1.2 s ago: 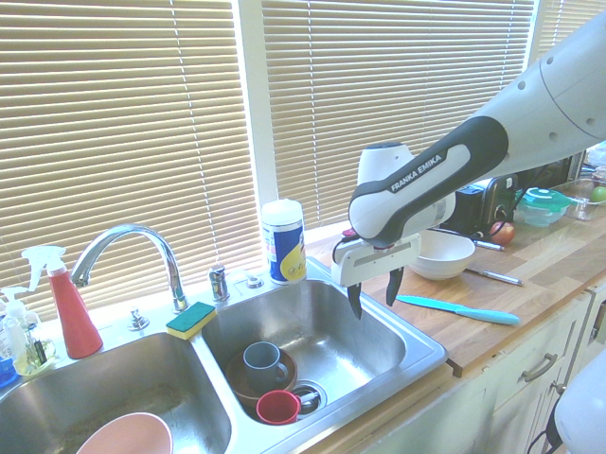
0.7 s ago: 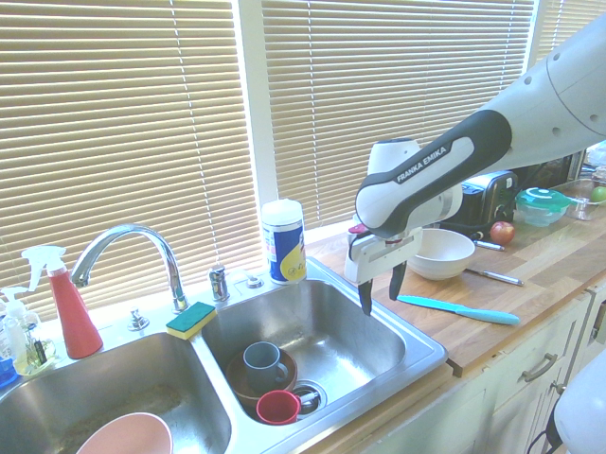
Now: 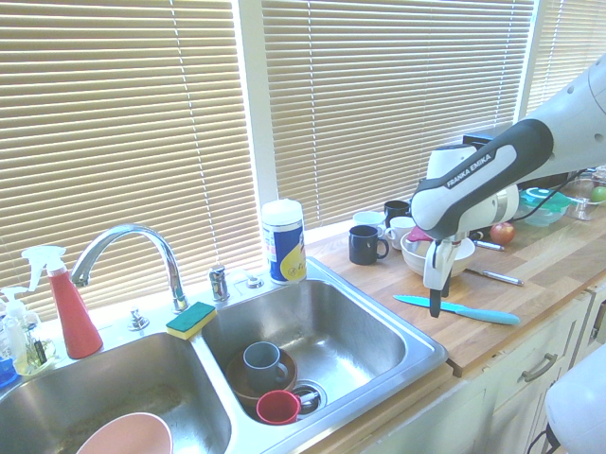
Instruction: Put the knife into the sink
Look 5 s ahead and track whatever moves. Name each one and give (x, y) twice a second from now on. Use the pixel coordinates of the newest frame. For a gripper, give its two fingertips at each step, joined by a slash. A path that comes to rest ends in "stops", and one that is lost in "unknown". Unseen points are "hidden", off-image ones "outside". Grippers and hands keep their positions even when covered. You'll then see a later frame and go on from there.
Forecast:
light blue knife: (458, 309) (458, 309) (458, 309) (457, 310) (454, 304) (449, 292) (439, 276) (413, 256) (366, 277) (314, 336) (317, 373)
robot gripper: (435, 317)/(445, 297) (462, 325)/(472, 304) (466, 328)/(476, 307) (465, 325)/(473, 309) (461, 315)/(467, 304) (454, 300)/(459, 291) (443, 283)/(447, 275) (412, 264)/(416, 257) (358, 286)/(363, 281) (311, 345)/(316, 340) (312, 376)/(323, 370)

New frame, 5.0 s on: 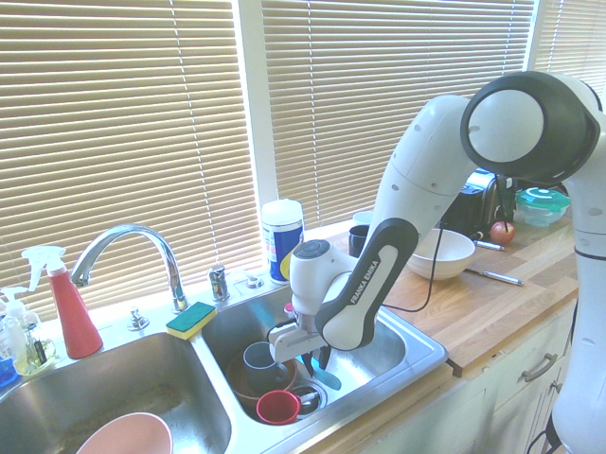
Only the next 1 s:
light blue knife: (317, 373) (322, 389) (318, 387)
robot gripper: (312, 376)/(323, 370) (311, 402)/(328, 395) (306, 397)/(327, 389)

